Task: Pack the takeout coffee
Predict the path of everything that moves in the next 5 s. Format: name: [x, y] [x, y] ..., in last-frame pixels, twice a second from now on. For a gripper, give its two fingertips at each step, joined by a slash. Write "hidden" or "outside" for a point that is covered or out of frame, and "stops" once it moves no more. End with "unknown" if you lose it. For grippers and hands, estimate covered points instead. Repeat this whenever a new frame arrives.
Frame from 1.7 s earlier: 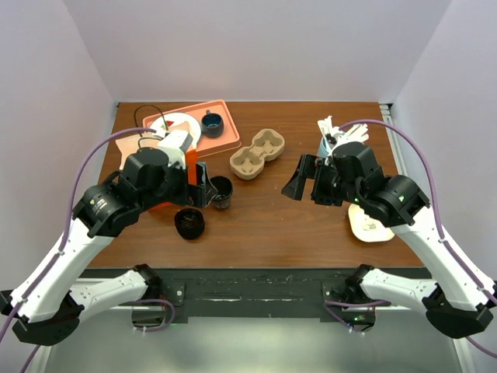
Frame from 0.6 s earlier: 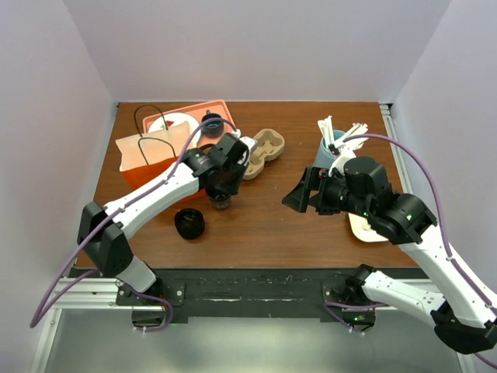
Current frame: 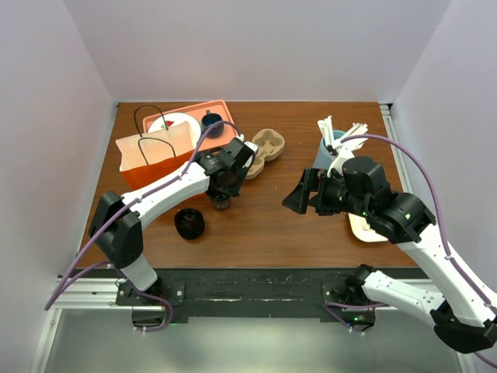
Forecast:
black paper cup: [221, 191] [221, 191] [226, 195] [232, 201] [237, 203] [241, 203] [240, 178] [261, 174] [288, 200] [287, 208] [287, 208]
black paper cup: [221, 193] [221, 193] [226, 197] [234, 203] [240, 207] [245, 209] [254, 209] stops
robot's left gripper: [230, 189]/[234, 191] [228, 187]/[231, 189] [230, 191]/[230, 191] [237, 194]/[237, 194] [238, 208]/[238, 208] [241, 197]/[241, 197] [242, 181]/[242, 181] [271, 168]/[271, 168] [296, 209]/[296, 209] [289, 207]/[298, 216] [247, 195]/[258, 202]
robot's right gripper: [284, 201]/[307, 201] [284, 201]/[307, 201] [283, 201]/[306, 201] [280, 204]/[303, 206] [260, 201]/[275, 205] [264, 200]/[279, 204] [278, 196]/[295, 200] [316, 166]/[333, 170] [350, 171]/[366, 175] [347, 173]/[365, 178] [341, 173]/[359, 178]

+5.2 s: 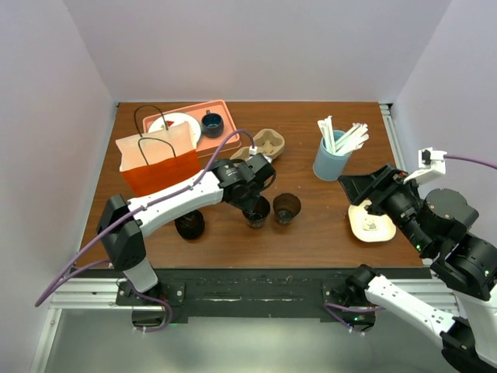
black paper cup: [256, 211] [254, 213] [245, 204] [228, 191] [221, 189] stops
robot's left gripper: [233, 201]/[246, 207] [237, 206]/[246, 210] [232, 197]/[232, 197] [214, 184]/[214, 184] [209, 171]/[221, 176] [224, 155]/[249, 165] [206, 182]/[230, 193] [193, 206]/[213, 211] [193, 218]/[205, 222] [198, 221]/[202, 223] [199, 221]/[202, 221]
robot's right gripper: [339, 174]/[357, 179] [337, 175]/[355, 180] [337, 175]/[355, 181] [336, 176]/[354, 182] [326, 181]/[346, 187] [313, 196]/[341, 203] [304, 202]/[333, 208] [293, 200]/[320, 205] [300, 201]/[327, 207] stops

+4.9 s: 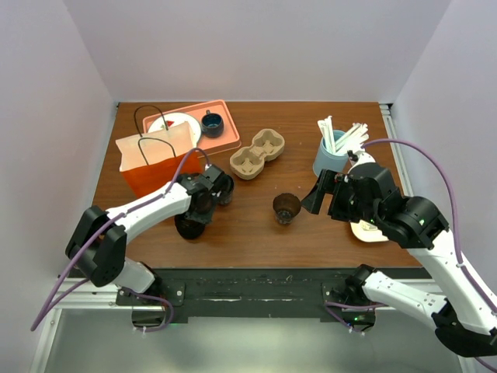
black plastic lid: [189, 223] [190, 222] [191, 222] [192, 218] [202, 207] [253, 180] [261, 174] [265, 170] [267, 167] [264, 168] [270, 165]
robot's left gripper: [199, 221]/[202, 222] [199, 220]/[202, 221] [200, 220]/[202, 221] [201, 220]/[201, 220] [211, 210]/[211, 210] [259, 183]/[259, 183] [265, 175]/[265, 175] [262, 170]/[262, 170] [259, 170]/[259, 170] stops
robot's right gripper: [302, 201]/[329, 207] [303, 202]/[329, 207] [303, 202]/[329, 207] [303, 202]/[329, 207] [298, 199]/[323, 204] [290, 186]/[296, 187] [285, 177]/[288, 178] [284, 176]/[290, 173] [276, 168]/[279, 164] [273, 164]/[276, 161] [270, 164]/[270, 163]

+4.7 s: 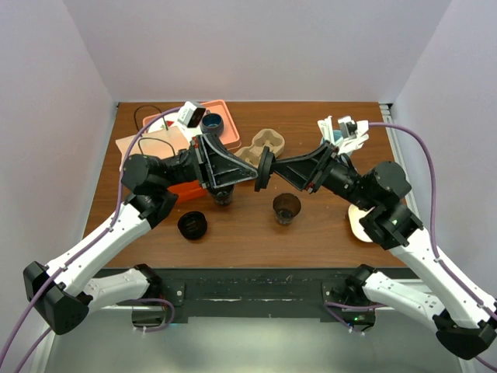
black plastic lid: [263, 169] [276, 162] [288, 155] [284, 187] [286, 199] [286, 204] stops
robot's left gripper: [257, 171]/[257, 171] [260, 166]/[252, 171] [247, 150]/[262, 150] [247, 175]/[267, 179] [258, 187]/[272, 190] [261, 194]/[272, 197] [261, 198]/[272, 201] stops
robot's right gripper: [270, 164]/[273, 161] [271, 164]/[271, 164] [308, 145]/[308, 145] [298, 187]/[299, 187] [299, 198]/[300, 198] [296, 198]/[296, 198] [297, 199]/[297, 199] stops

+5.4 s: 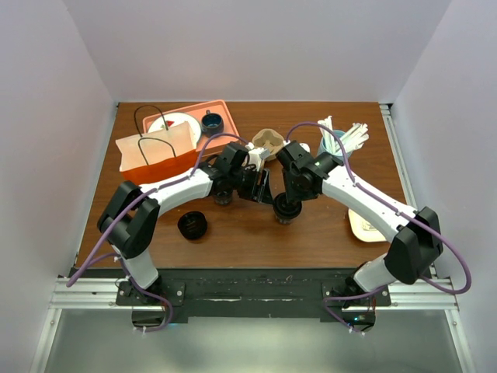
robot's left gripper: [262, 200]/[272, 203] [263, 198]/[273, 201] [264, 199]/[274, 201] [264, 199]/[274, 202] [265, 201]/[275, 204] [265, 201]/[275, 204] [265, 202]/[275, 205] [267, 193]/[279, 197] [272, 192]/[283, 195] [273, 199]/[284, 202] [276, 200]/[284, 203]

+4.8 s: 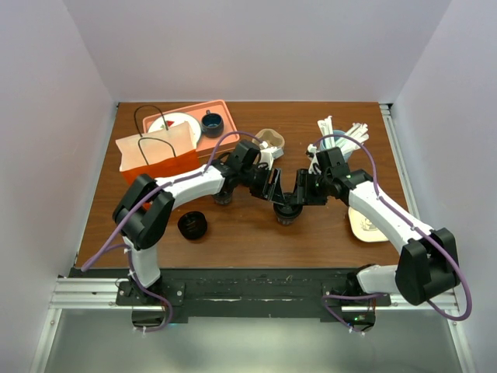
robot's right gripper: [291, 203]/[302, 203] [291, 199]/[305, 200] [304, 198]/[310, 199] [300, 211]/[305, 213] [302, 212]/[304, 213] [306, 195]/[310, 196] [304, 196]/[308, 197] [304, 202]/[307, 203] [303, 203]/[306, 204] [306, 190]/[310, 191] [302, 197]/[306, 198]

